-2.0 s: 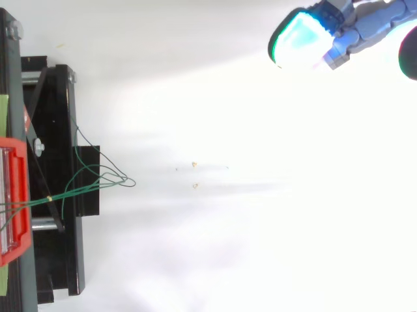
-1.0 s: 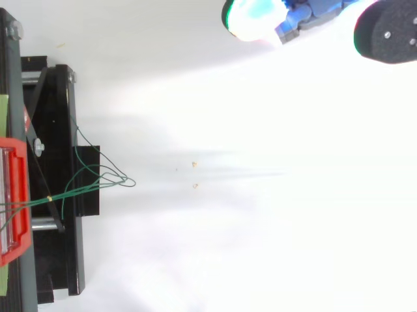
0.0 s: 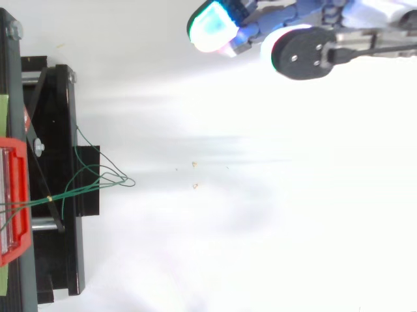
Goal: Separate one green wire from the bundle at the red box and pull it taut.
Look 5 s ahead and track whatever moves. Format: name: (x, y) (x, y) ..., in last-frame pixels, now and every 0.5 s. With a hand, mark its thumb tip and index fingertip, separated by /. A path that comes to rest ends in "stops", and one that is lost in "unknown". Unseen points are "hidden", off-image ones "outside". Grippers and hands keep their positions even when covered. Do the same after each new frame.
green wire bundle: (81, 184) (81, 184) (81, 184) (81, 184) (81, 184) (83, 187) (83, 193) (82, 203) (86, 203) (83, 201) (82, 200)
robot hand: (265, 55)/(197, 47) (238, 69)/(174, 47) (186, 105)/(130, 77) (141, 136)/(93, 113) (126, 179)/(79, 150) (122, 232)/(79, 189) (109, 246)/(64, 200) (107, 261)/(64, 216) (102, 264)/(65, 223) (90, 252)/(59, 219) (85, 246)/(57, 220)

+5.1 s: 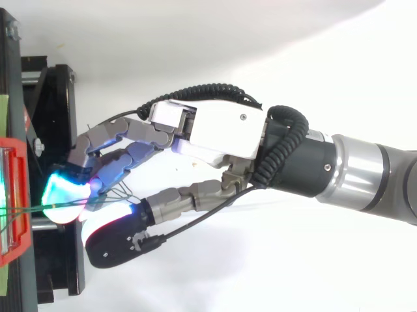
green wire bundle: (82, 200) (89, 201) (93, 203) (93, 195) (90, 182) (90, 181) (89, 183) (91, 188) (95, 192) (101, 196) (109, 201)
robot hand: (84, 245)/(57, 220) (76, 246)/(57, 230) (76, 240)/(67, 235) (76, 224)/(71, 225) (79, 205)/(73, 207) (73, 211)/(65, 205) (73, 209)/(71, 203) (75, 217)/(72, 206) (80, 226)/(76, 210) (87, 236)/(81, 214) (98, 247)/(88, 220)

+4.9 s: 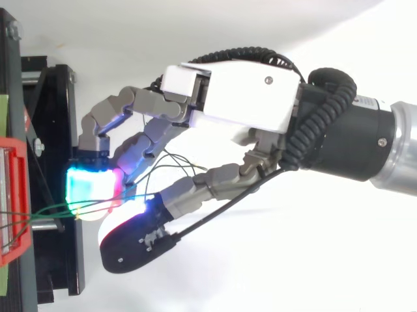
green wire bundle: (109, 200) (108, 205) (109, 206) (109, 206) (108, 205) (109, 203) (110, 205) (112, 207) stops
robot hand: (100, 249)/(87, 218) (87, 239)/(89, 224) (98, 249)/(94, 225) (96, 246)/(95, 225) (93, 238)/(94, 225) (88, 223)/(97, 226) (95, 234)/(97, 226) (102, 246)/(98, 226) (110, 254)/(102, 224) (115, 257)/(102, 226) (108, 240)/(109, 226)

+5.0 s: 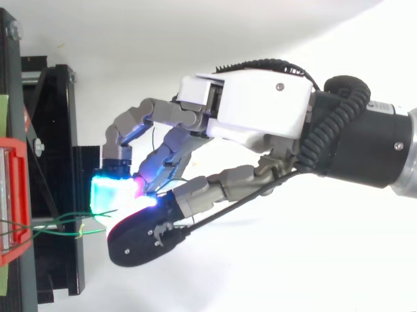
green wire bundle: (113, 207) (114, 206) (116, 206) (118, 206) (120, 207) (127, 206) (121, 204) (120, 204) (118, 201) (115, 197) (108, 209)
robot hand: (108, 240)/(109, 226) (115, 232)/(117, 224) (119, 233)/(120, 223) (124, 236)/(122, 221) (129, 239)/(125, 220) (140, 244)/(133, 219) (138, 222)/(140, 214) (137, 217)/(142, 214) (155, 210)/(158, 212) (178, 201)/(179, 209) (164, 210)/(158, 216)

